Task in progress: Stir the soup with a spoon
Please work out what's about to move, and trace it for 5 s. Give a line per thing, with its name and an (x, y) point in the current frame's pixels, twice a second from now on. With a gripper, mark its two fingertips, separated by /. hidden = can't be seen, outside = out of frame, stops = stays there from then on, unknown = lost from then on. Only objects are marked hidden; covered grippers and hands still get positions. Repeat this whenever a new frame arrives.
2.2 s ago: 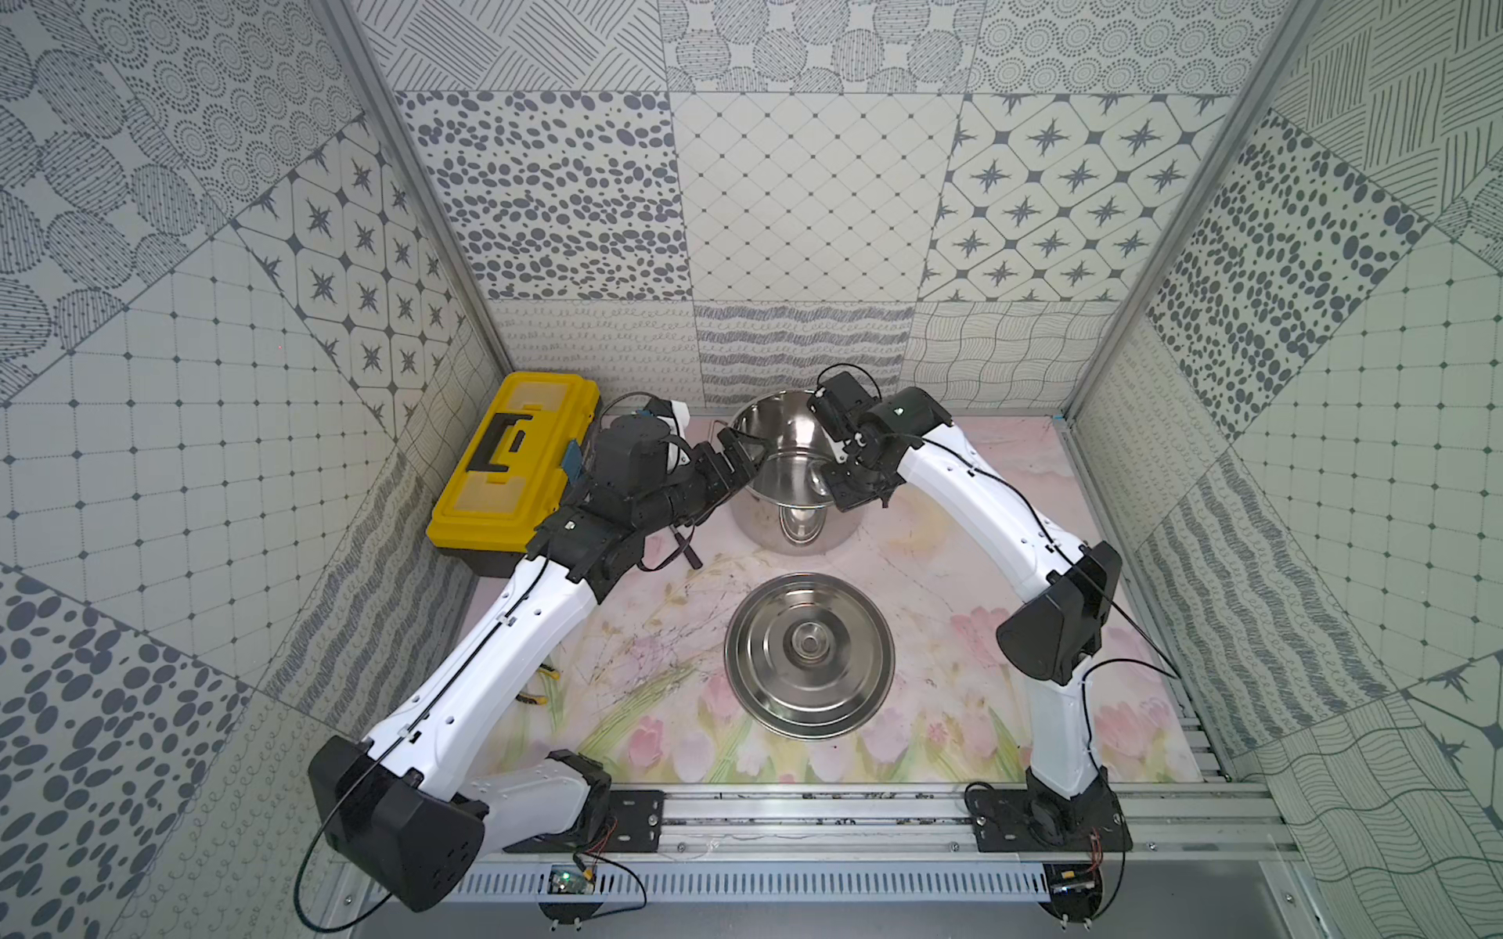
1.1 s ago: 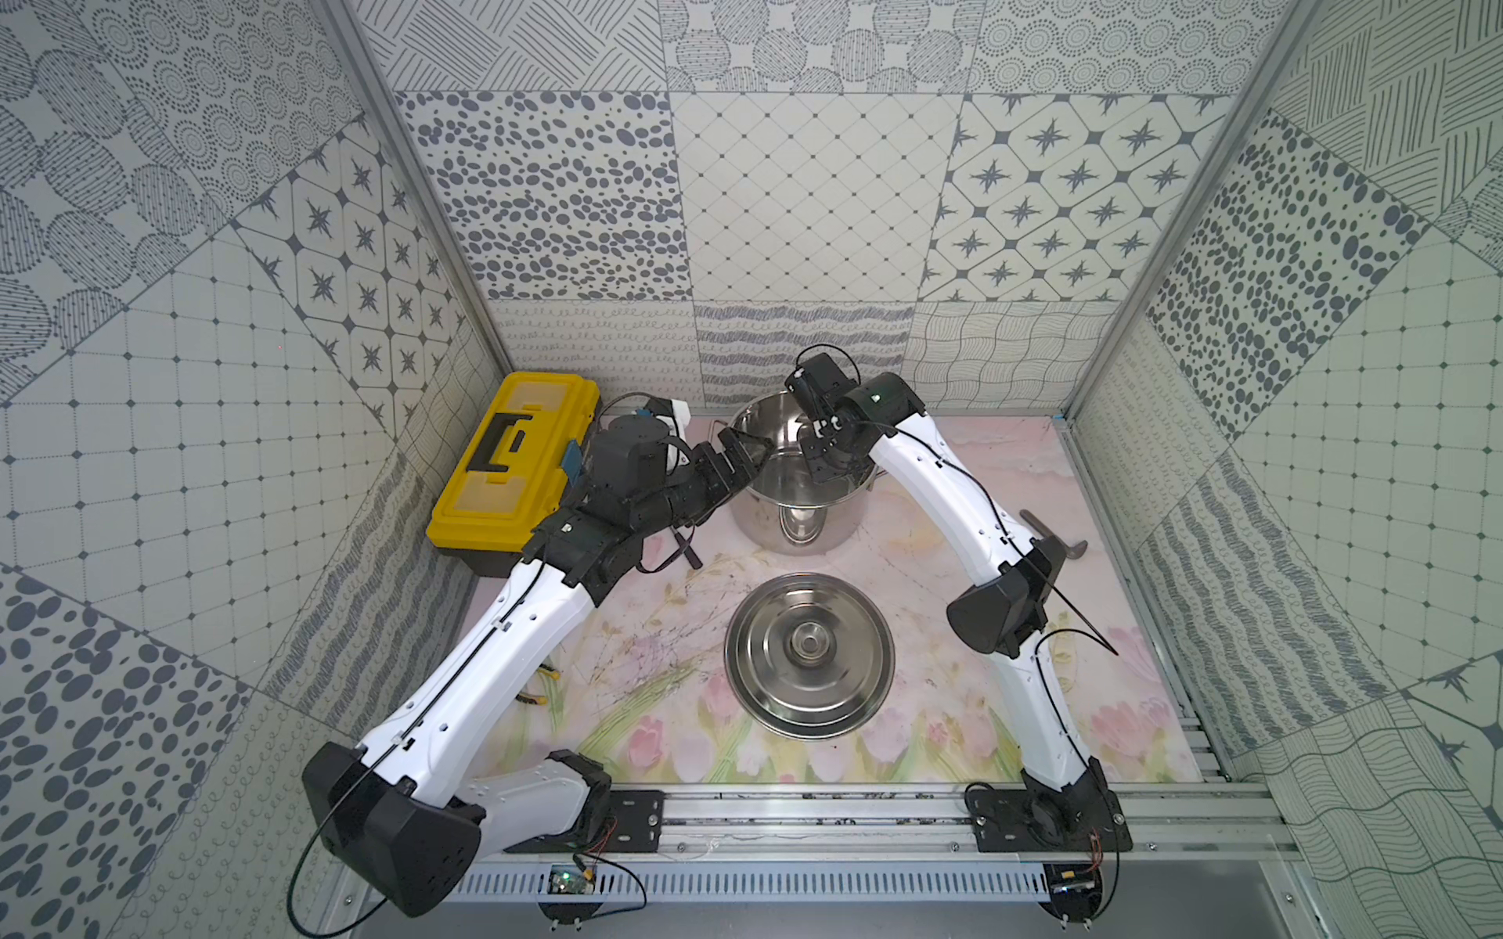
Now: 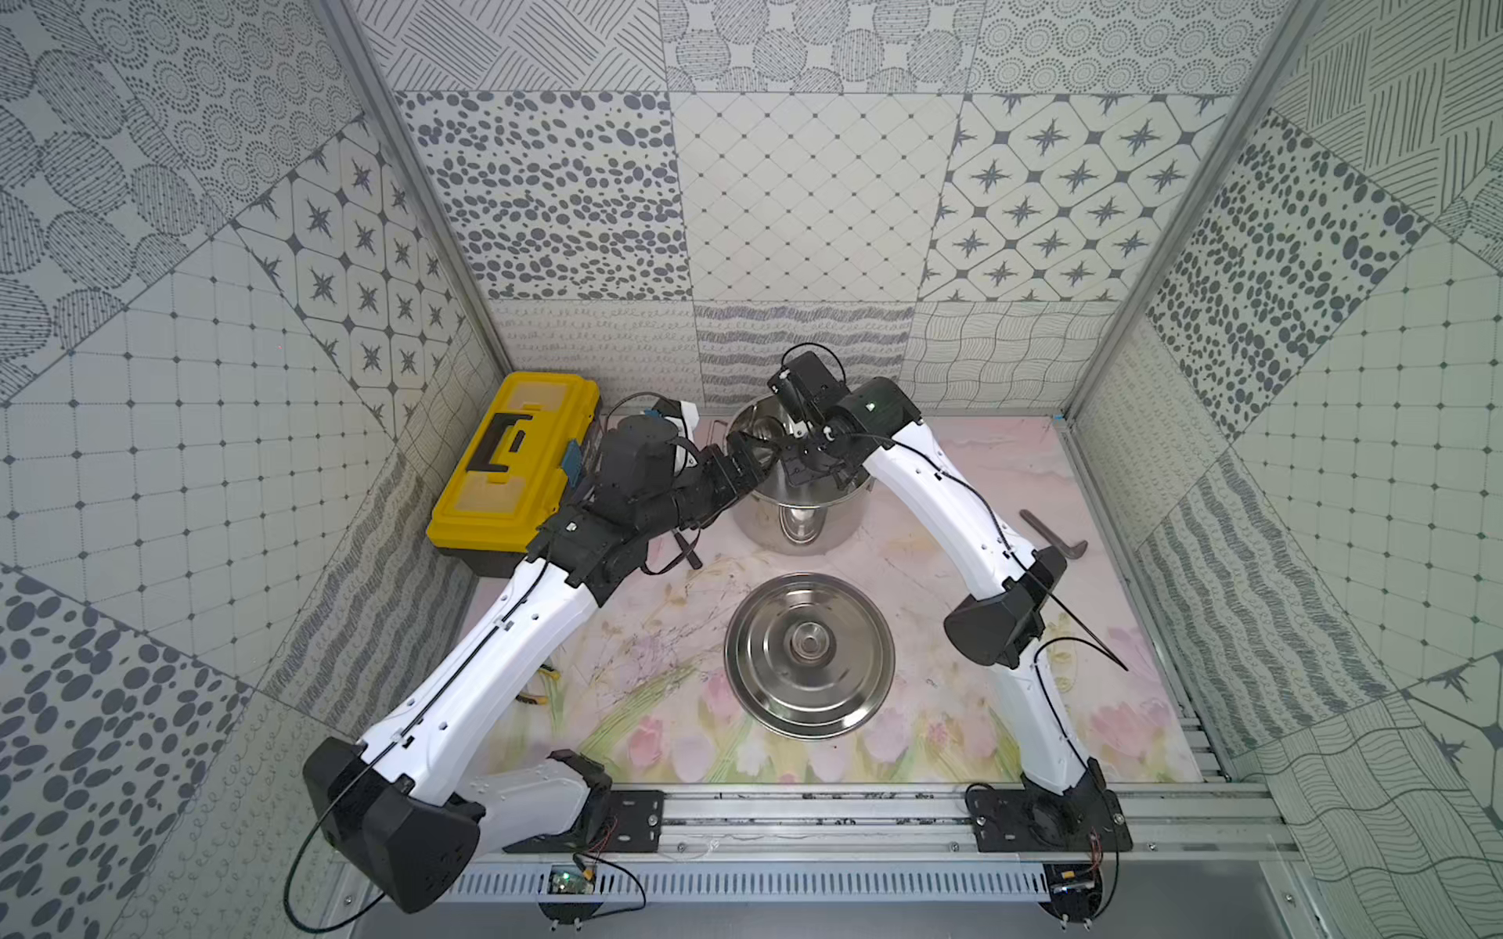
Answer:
steel ladle: (782, 453) (827, 451) (827, 479) (799, 461) (817, 443) (825, 472) (798, 469) (809, 445) (834, 477) (806, 467) (799, 462)
robot's right gripper: (808, 460)/(810, 460) (864, 459)/(866, 458) (858, 496)/(860, 496) (811, 471)/(813, 470) (843, 452)/(845, 451) (859, 485)/(861, 484) (817, 479)/(820, 478) (831, 460)/(833, 459) (866, 487)/(868, 486) (816, 495)/(819, 494) (815, 455)/(817, 455)

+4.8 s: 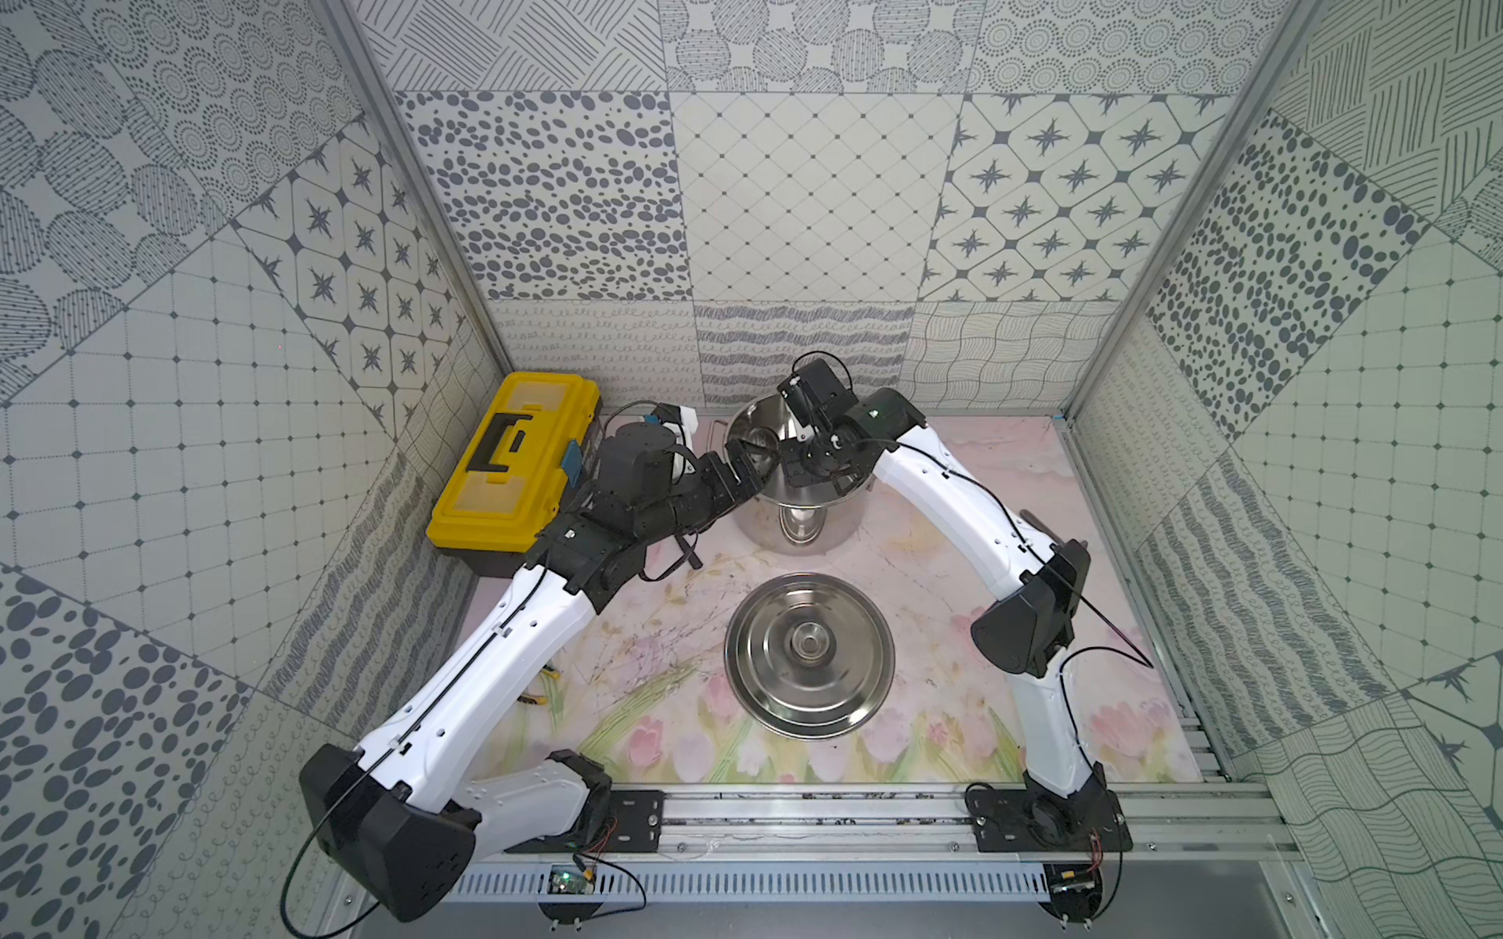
steel ladle: (787, 460) (817, 465) (819, 477) (797, 464) (817, 455) (831, 466) (806, 473) (819, 454) (830, 460) (803, 460) (803, 448)
robot's right gripper: (802, 466)/(805, 466) (840, 458)/(842, 458) (856, 485)/(859, 484) (813, 479)/(815, 478) (838, 451)/(840, 450) (870, 476)/(872, 475) (817, 476)/(820, 475) (833, 445)/(835, 444) (865, 472)/(867, 471) (822, 486)/(825, 485) (822, 457)/(824, 457)

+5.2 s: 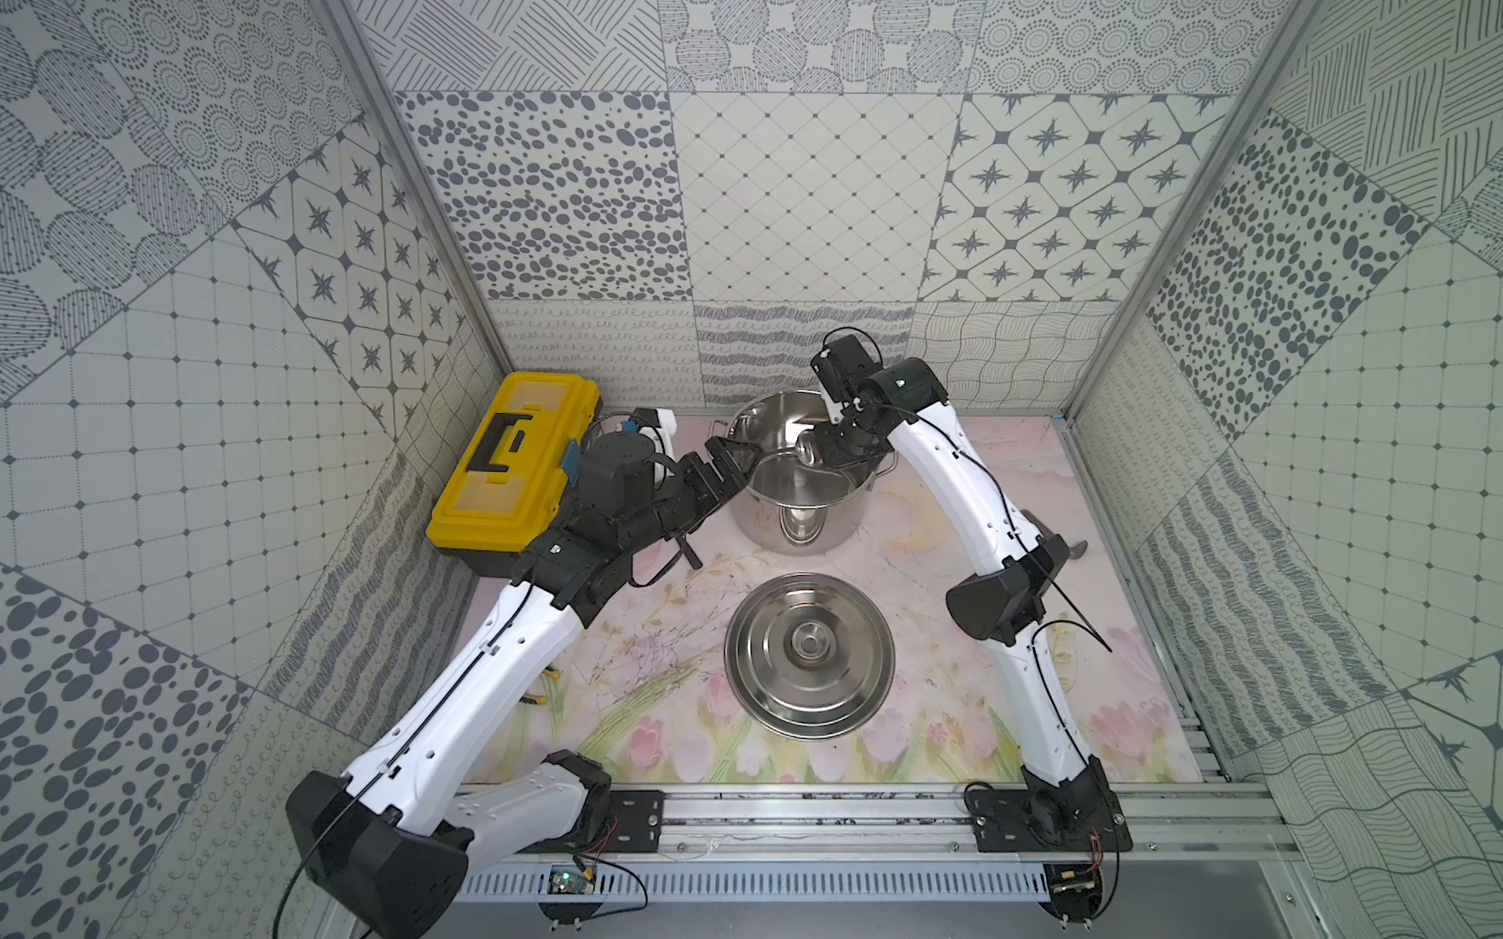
steel ladle: (817, 446) (826, 477) (810, 463) (828, 458) (827, 478) (810, 456) (809, 455) (805, 469) (802, 449) (831, 468) (825, 475)
robot's right gripper: (840, 455)/(842, 455) (858, 484)/(861, 483) (821, 466)/(824, 466) (859, 460)/(861, 459) (859, 489)/(862, 489) (815, 451)/(817, 450) (859, 463)/(861, 462) (831, 484)/(833, 483) (827, 452)/(830, 451) (860, 476)/(862, 476) (816, 487)/(818, 487)

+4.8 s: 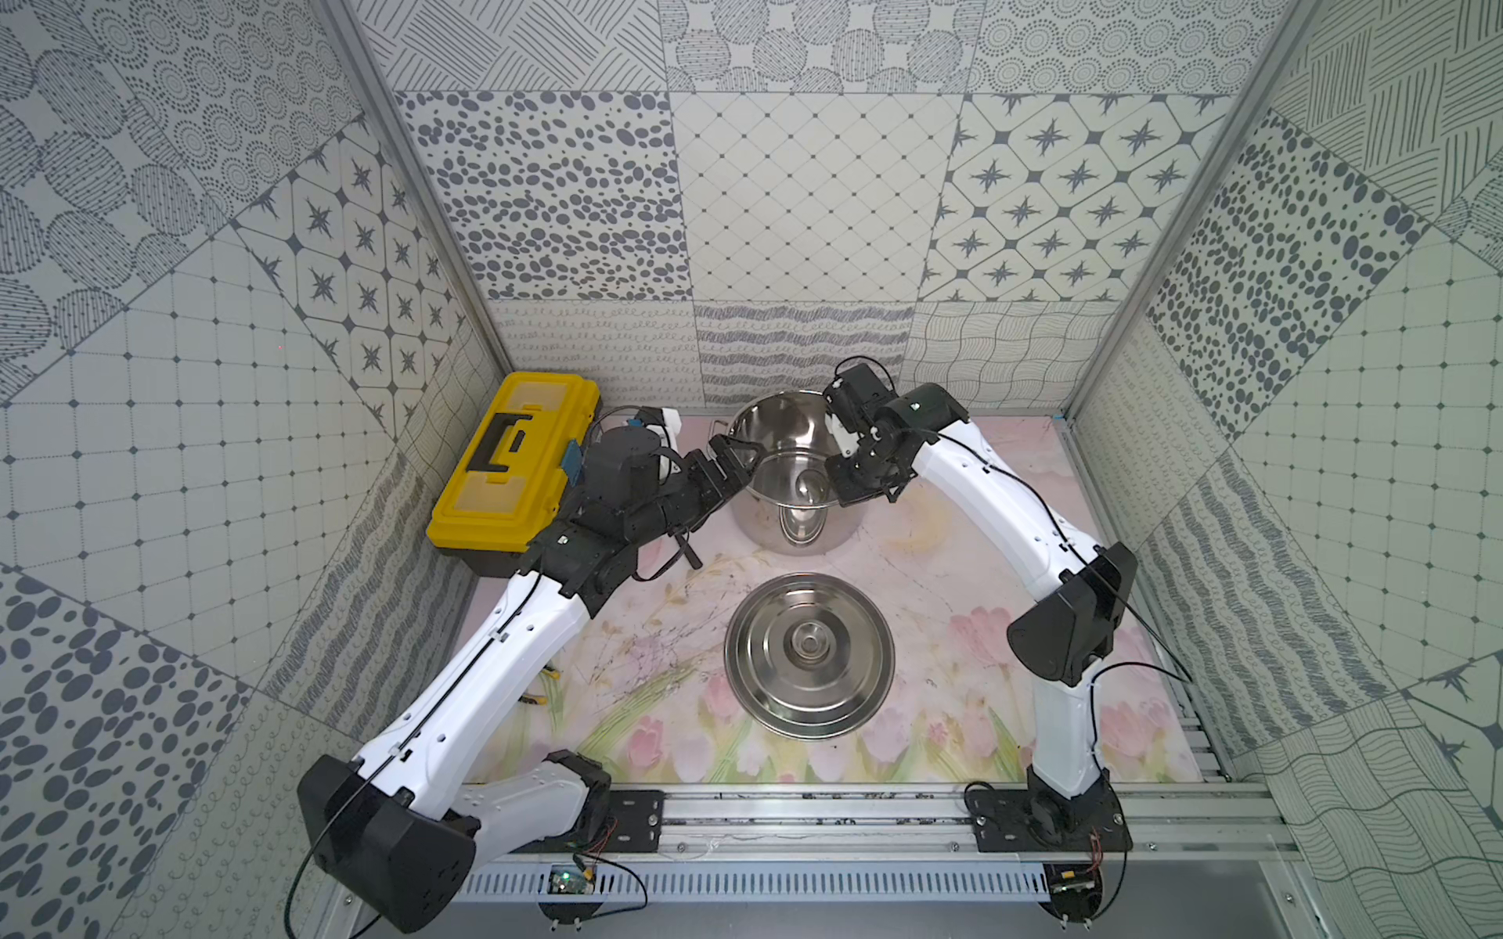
steel ladle: (824, 481) (826, 467) (830, 462) (815, 474) (832, 441) (955, 434) (947, 484) (933, 525) (931, 534) stops
robot's left gripper: (725, 483)/(762, 450) (724, 481)/(761, 448) (723, 484)/(760, 451) (728, 489)/(765, 456) (728, 491)/(765, 458) (728, 490)/(765, 459) (734, 494)/(773, 463) (736, 496)/(776, 465) (734, 506)/(774, 474) (675, 516)/(725, 492) (623, 557)/(681, 551)
robot's right gripper: (850, 491)/(852, 490) (806, 460)/(808, 460) (853, 467)/(855, 467) (831, 491)/(833, 490) (845, 457)/(847, 457) (981, 451)/(983, 452) (958, 516)/(959, 518) (949, 544)/(950, 546) (958, 570)/(980, 616) (1016, 514)/(1071, 545) (987, 533)/(1044, 542)

